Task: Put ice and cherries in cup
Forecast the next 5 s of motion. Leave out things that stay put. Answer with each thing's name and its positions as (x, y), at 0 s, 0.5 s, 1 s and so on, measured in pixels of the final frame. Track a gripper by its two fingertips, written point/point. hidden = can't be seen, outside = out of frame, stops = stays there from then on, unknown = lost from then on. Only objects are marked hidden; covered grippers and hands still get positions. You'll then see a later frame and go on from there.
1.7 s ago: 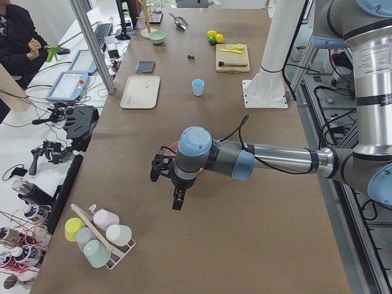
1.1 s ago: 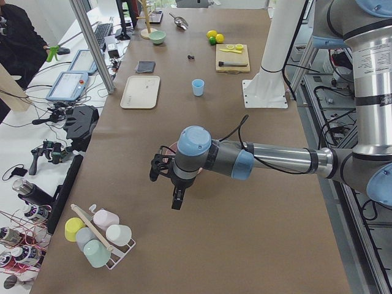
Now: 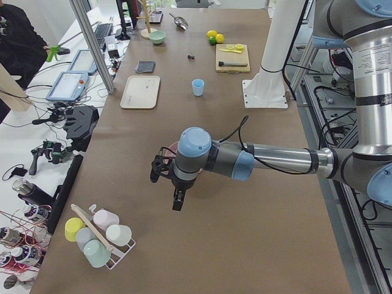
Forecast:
robot's left gripper: (175, 207)/(180, 185) (176, 207)/(180, 185) (175, 204)/(179, 183) (170, 173)/(178, 155) (164, 159)/(174, 143) (169, 151)/(179, 136) (177, 155)/(186, 141) (180, 161)/(188, 148) (180, 164)/(187, 151) stops

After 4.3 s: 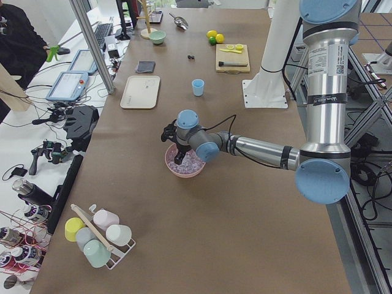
clear ice cube: (185, 165) (185, 165) (185, 165) (185, 165) (185, 165) (185, 165) (185, 165) (186, 165) (185, 163) (179, 156) (174, 149)
robot's left gripper: (180, 163)/(187, 151) (181, 164)/(188, 152) (182, 165)/(189, 154) (184, 163)/(188, 157) (186, 159)/(186, 159) (184, 161)/(188, 155) (183, 164)/(190, 153) (187, 166)/(192, 156) (189, 166)/(194, 157) (191, 164)/(194, 159) (187, 158)/(190, 154)

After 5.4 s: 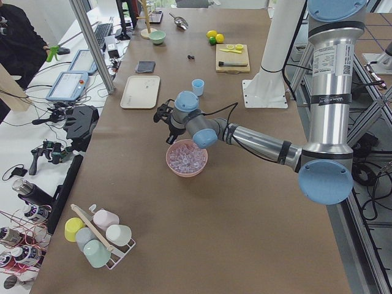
clear ice cube: (169, 143) (177, 101) (184, 75) (191, 79) (198, 82) hidden hidden hidden hidden hidden hidden
robot's left gripper: (172, 143)/(175, 139) (167, 99)/(169, 95) (189, 72)/(189, 68) (197, 78)/(197, 74) (198, 83)/(199, 79) (199, 85)/(200, 75) (199, 95)/(198, 83) (194, 117)/(187, 104) (191, 133)/(180, 121) (196, 138)/(182, 129) (200, 144)/(186, 136)
robot's right gripper: (199, 0)/outside (199, 0)/outside (199, 1)/outside (199, 1)/outside (199, 1)/outside (199, 1)/outside (197, 0)/outside (195, 3)/outside (194, 7)/(195, 3) stops

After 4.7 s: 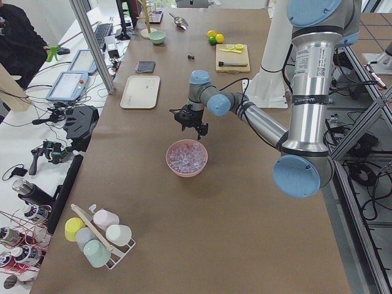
clear ice cube: (196, 146) (196, 146) (196, 146) (195, 145) (195, 145) (194, 145) (193, 145) (187, 137) (182, 129) (185, 114) (192, 95)
robot's left gripper: (198, 140)/(184, 132) (200, 147)/(187, 139) (199, 150)/(189, 144) (198, 150)/(189, 145) (198, 148)/(189, 143) (199, 149)/(190, 144) (196, 149)/(193, 147) (196, 149)/(192, 147) (187, 138)/(184, 136) (177, 96)/(174, 93) (191, 79)/(189, 76)

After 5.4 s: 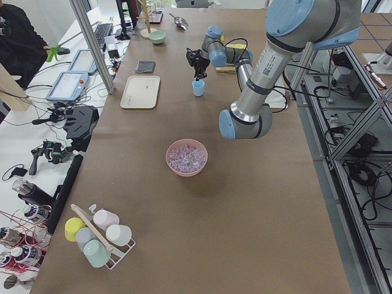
clear ice cube: (198, 156) (198, 156) (198, 156) (198, 156) (198, 156) (198, 156) (198, 156) (198, 156) (197, 155) (196, 154) (191, 143)
robot's left gripper: (197, 81)/(196, 78) (198, 86)/(197, 83) (201, 83)/(197, 73) (192, 98)/(190, 88) (193, 125)/(192, 113) (192, 156)/(189, 141) (192, 158)/(186, 144) (197, 157)/(191, 145) (197, 158)/(193, 151) (197, 156)/(194, 149) (190, 151)/(187, 144)

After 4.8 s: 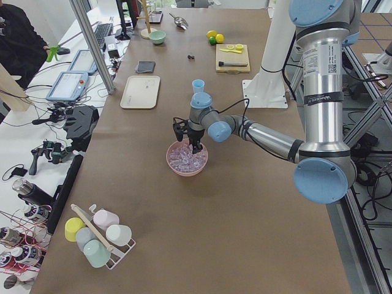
clear ice cube: (195, 153) (183, 119) (183, 101) (191, 92) (200, 84) hidden hidden hidden hidden hidden hidden
robot's left gripper: (194, 153)/(191, 146) (179, 126)/(177, 119) (184, 90)/(183, 84) (193, 84)/(193, 78) (200, 83)/(200, 78) (200, 84)/(200, 79) (198, 85)/(198, 78) (190, 89)/(189, 78) (170, 85)/(171, 74) (162, 91)/(163, 80) (162, 96)/(162, 85)
robot's right gripper: (194, 9)/(194, 6) (194, 9)/(194, 6) (194, 10)/(194, 6) (194, 11)/(194, 7) (194, 11)/(194, 7) (194, 11)/(194, 8) (194, 11)/(194, 8) (192, 13)/(191, 9) (188, 24)/(186, 20) (188, 41)/(187, 36) (190, 55)/(189, 49)

